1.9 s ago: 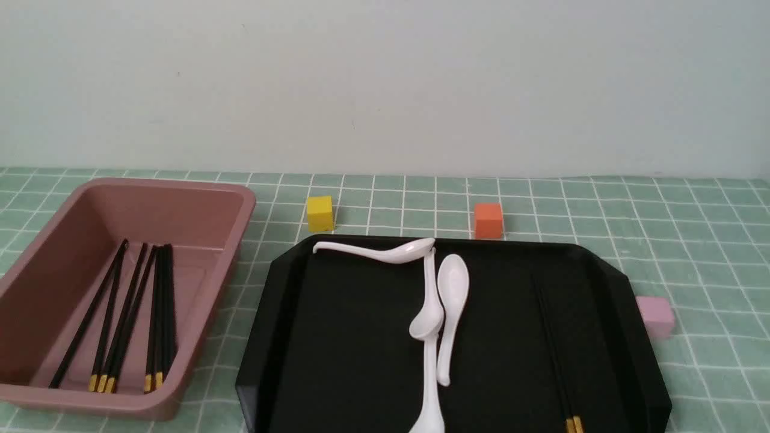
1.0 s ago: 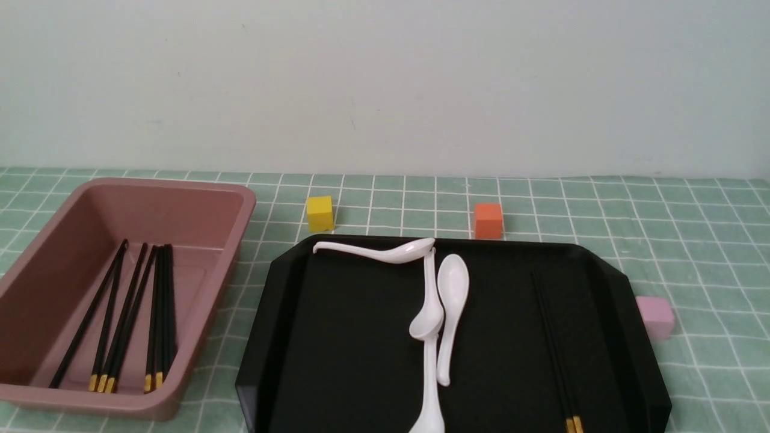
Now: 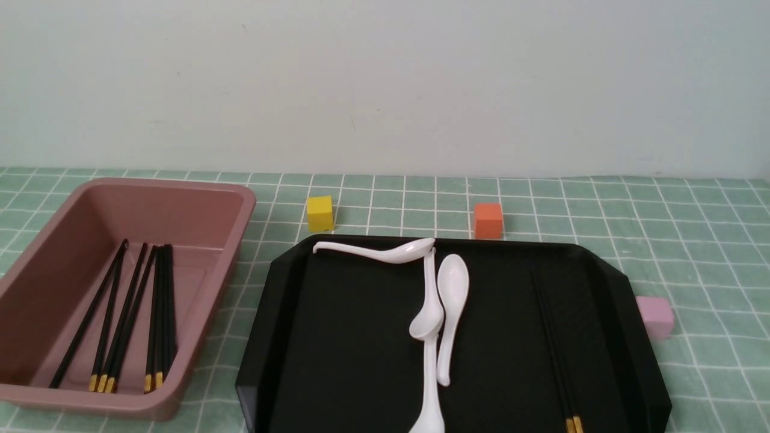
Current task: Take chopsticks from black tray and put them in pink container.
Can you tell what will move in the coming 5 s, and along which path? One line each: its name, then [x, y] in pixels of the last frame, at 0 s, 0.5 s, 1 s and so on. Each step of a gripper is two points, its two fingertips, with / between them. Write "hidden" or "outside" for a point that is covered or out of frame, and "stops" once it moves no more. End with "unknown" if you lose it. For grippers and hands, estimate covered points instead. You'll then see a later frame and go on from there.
black chopsticks with gold ends: [555, 350] [555, 350] [555, 350] [555, 350] [555, 350] [555, 350] [557, 350] [545, 330] [437, 222] [295, 267] [152, 312]
robot's right gripper: outside outside outside outside outside [560, 423]/[589, 420] outside/[584, 431] [581, 416]/[597, 415] [407, 267]/[423, 267] [125, 290]/[143, 289] [126, 341]/[158, 332]

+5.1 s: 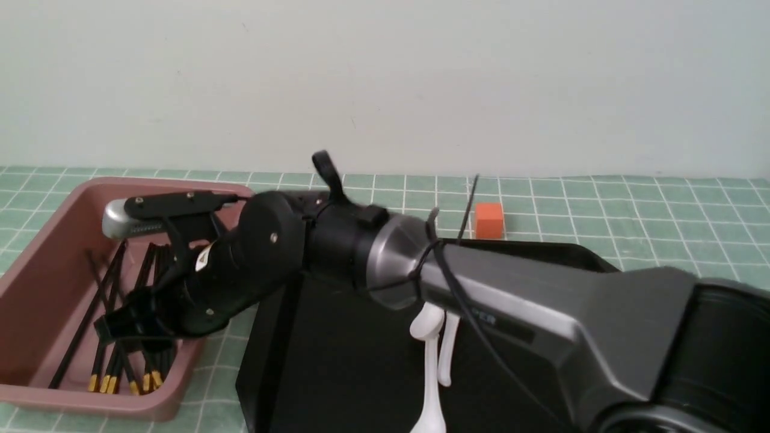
black chopsticks with gold ends: [124, 321] [149, 319] stops
robot's right gripper: [125, 341]/[160, 330] [257, 237]/[262, 233] [696, 253]/[696, 252] outside outside outside outside outside stops

